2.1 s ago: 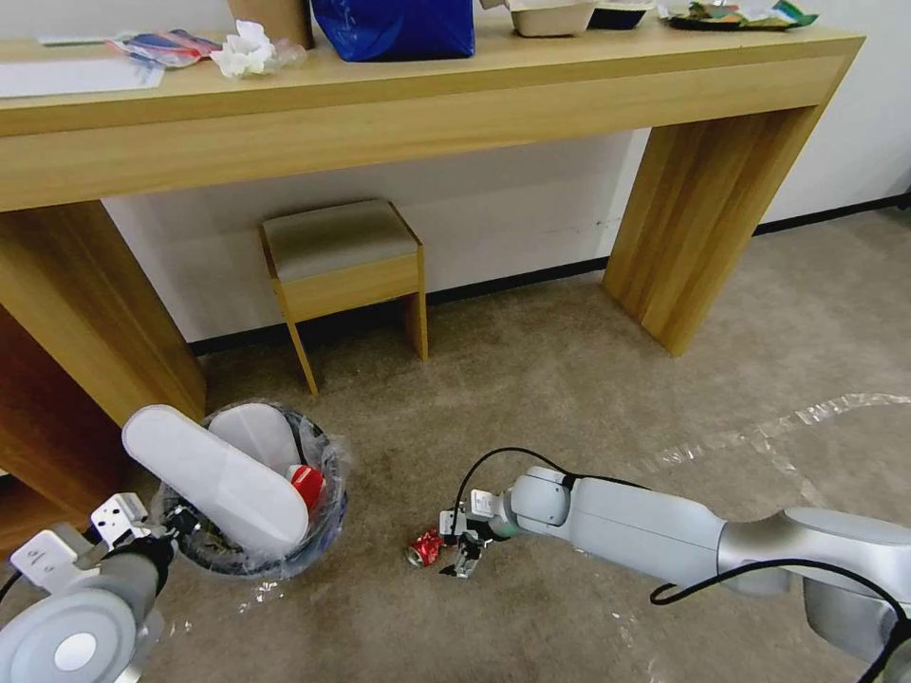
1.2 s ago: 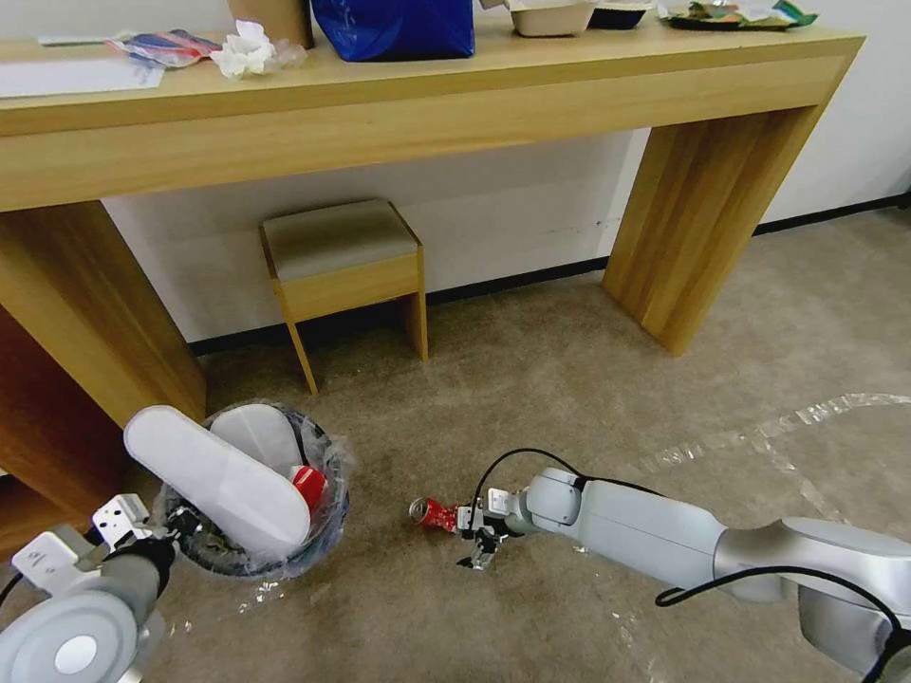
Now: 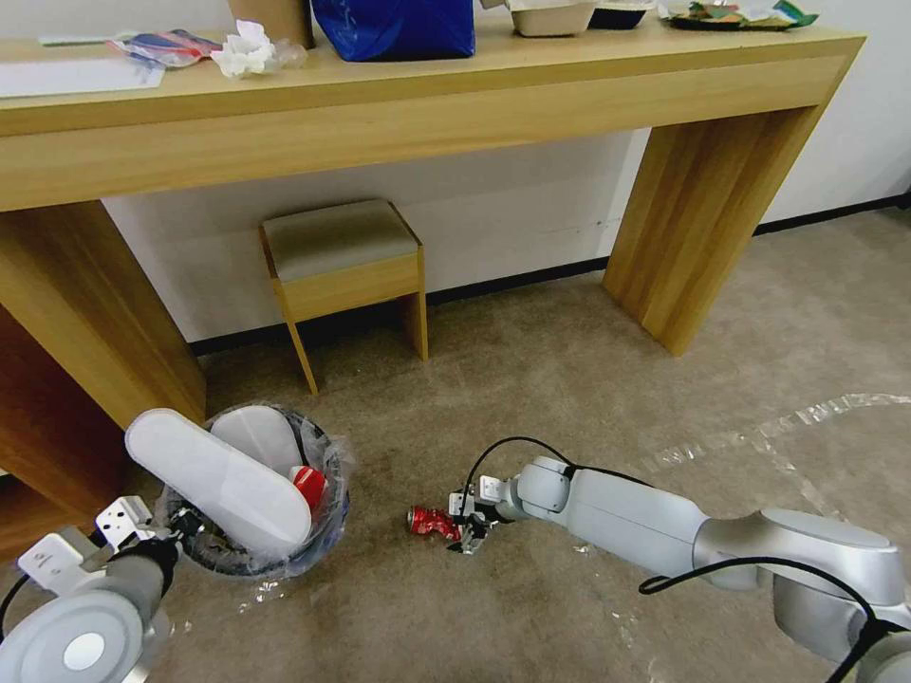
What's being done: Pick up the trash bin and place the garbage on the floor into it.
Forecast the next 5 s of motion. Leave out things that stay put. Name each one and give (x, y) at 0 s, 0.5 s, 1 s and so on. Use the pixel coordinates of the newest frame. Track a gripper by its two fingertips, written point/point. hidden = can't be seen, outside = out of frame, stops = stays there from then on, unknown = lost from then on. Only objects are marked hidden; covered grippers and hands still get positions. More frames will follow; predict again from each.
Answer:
crushed red soda can: (434, 524) (434, 524) (434, 525) (432, 523) (431, 517) (437, 503) (445, 476) (448, 444) (396, 378) (323, 368) (290, 411)
white slipper: (219, 482) (218, 481) (219, 480) (219, 480) (219, 480) (220, 480) (224, 479) (228, 478) (231, 477) stops
robot's left gripper: (197, 508)/(197, 508) (195, 507)/(196, 507) (197, 506)/(197, 505) (197, 507)/(197, 507) (196, 507)/(197, 507) (197, 507)/(197, 507) (197, 504)/(198, 504) (204, 503)/(204, 502) (208, 500)/(208, 500) (209, 498)/(210, 498) (211, 492)/(212, 492)
robot's right gripper: (452, 499)/(450, 546) (447, 508)/(443, 554) (454, 514)/(450, 556) (454, 511)/(451, 540) (447, 513)/(444, 543) (469, 503)/(465, 531) (478, 477)/(471, 506) (470, 448)/(461, 479) (416, 372)/(403, 409) (346, 370)/(328, 410) (316, 424)/(302, 465)

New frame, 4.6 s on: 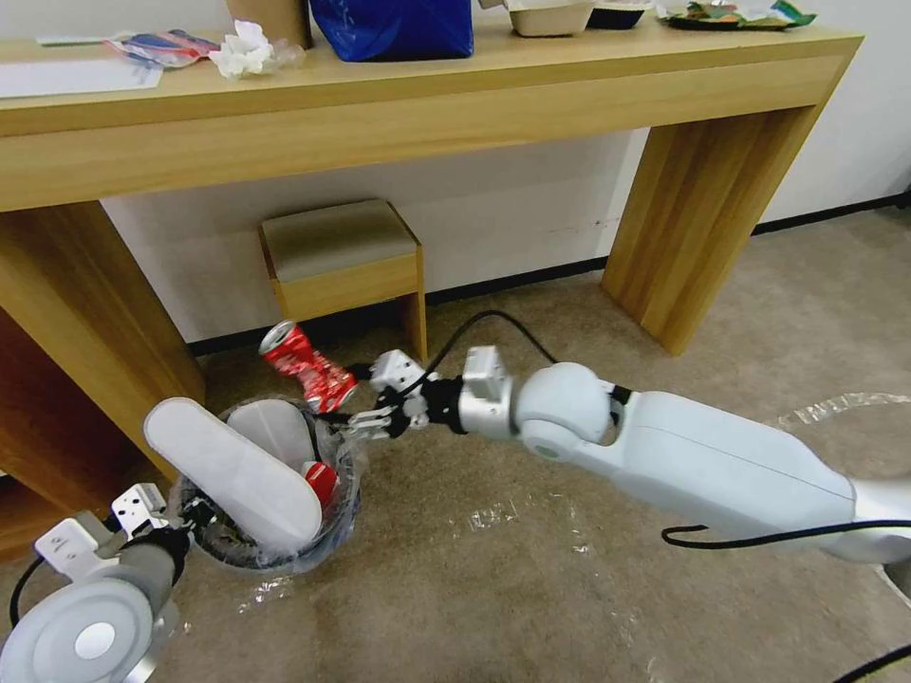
crushed red soda can: (307, 369) (286, 422) (256, 457) (273, 455) (293, 461) (293, 465) (293, 469) (291, 471) (288, 472) (284, 478) (282, 483)
white slipper: (233, 474) (234, 469) (232, 465) (249, 461) (265, 464) (264, 464) (262, 464) (260, 464) (257, 465) (254, 470) (253, 473)
robot's right gripper: (334, 381)/(316, 421) (312, 432)/(298, 473) (289, 454)/(277, 497) (311, 453)/(299, 494) (324, 458)/(312, 497) (331, 450)/(317, 492) (335, 432)/(313, 496) (330, 426)/(308, 489) (319, 420)/(296, 485) (305, 412)/(281, 478) (313, 382)/(285, 445)

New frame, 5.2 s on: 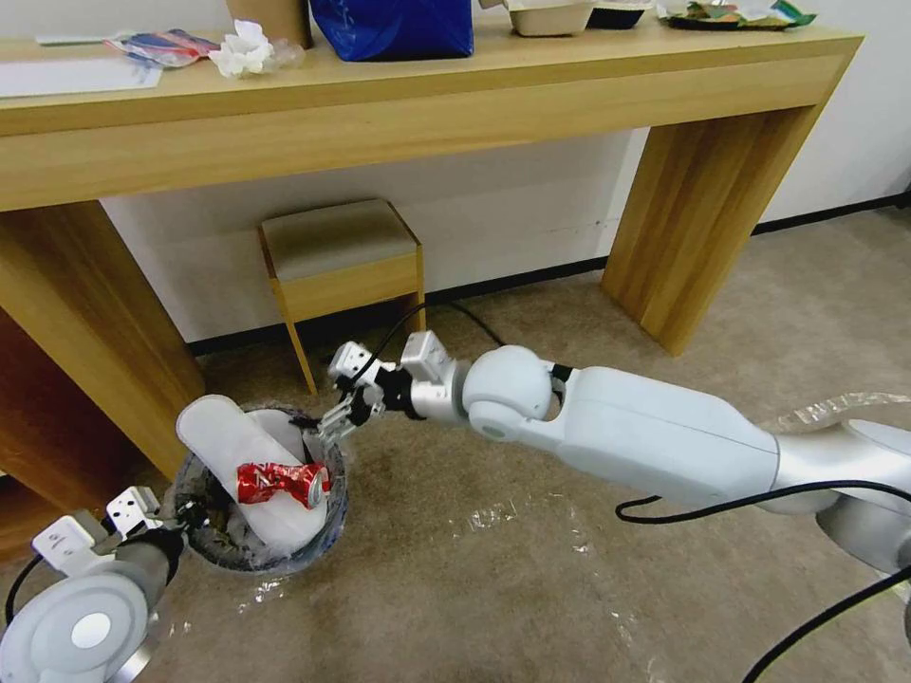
red trash bin with plastic liner: (260, 491) (262, 494) (266, 498) (270, 502) (273, 505) (273, 504) (272, 504) (272, 501) (274, 498) stops
robot's left gripper: (203, 501)/(203, 501) (206, 506)/(206, 506) (212, 511)/(213, 510) (217, 519)/(217, 518) (222, 525)/(222, 525) (225, 528)/(225, 528) (221, 528)/(221, 527) (217, 527)/(220, 523) (210, 530)/(222, 515) (204, 523)/(217, 508) (202, 520)/(216, 505)
robot's right gripper: (322, 365)/(292, 426) (349, 323)/(313, 380) (371, 319)/(335, 374) (384, 312)/(347, 365) (389, 312)/(353, 365) (391, 312)/(354, 364) stops

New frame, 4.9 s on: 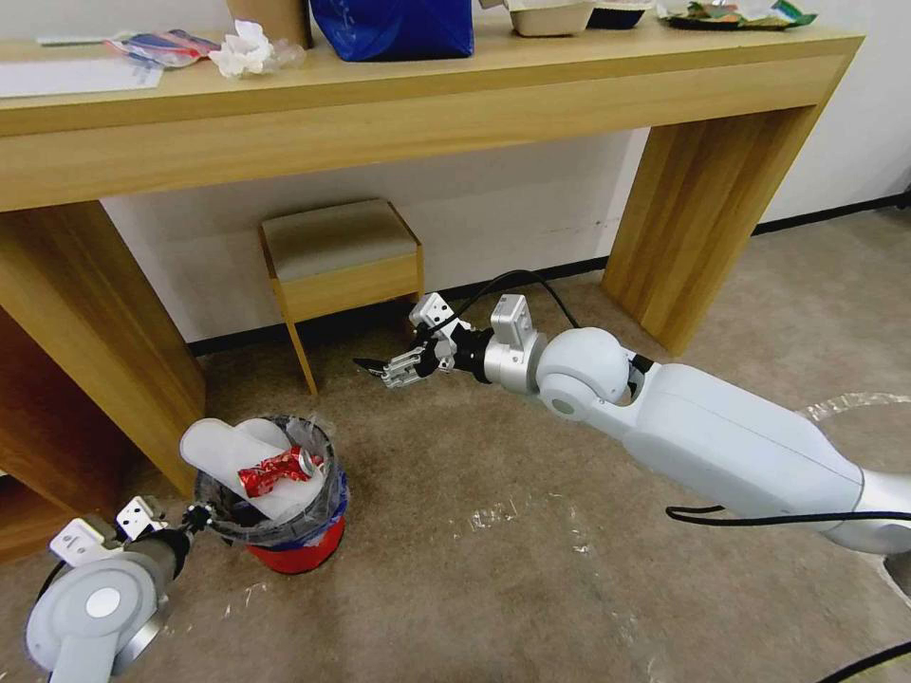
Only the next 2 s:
robot's left gripper: (203, 519)/(216, 504) (193, 525)/(215, 502) (185, 527)/(226, 487) (163, 514)/(227, 471) (127, 458)/(212, 438)
robot's right gripper: (396, 309)/(358, 359) (395, 307)/(358, 358) (400, 304)/(362, 354) (436, 244)/(387, 282) (746, 134)/(672, 129)

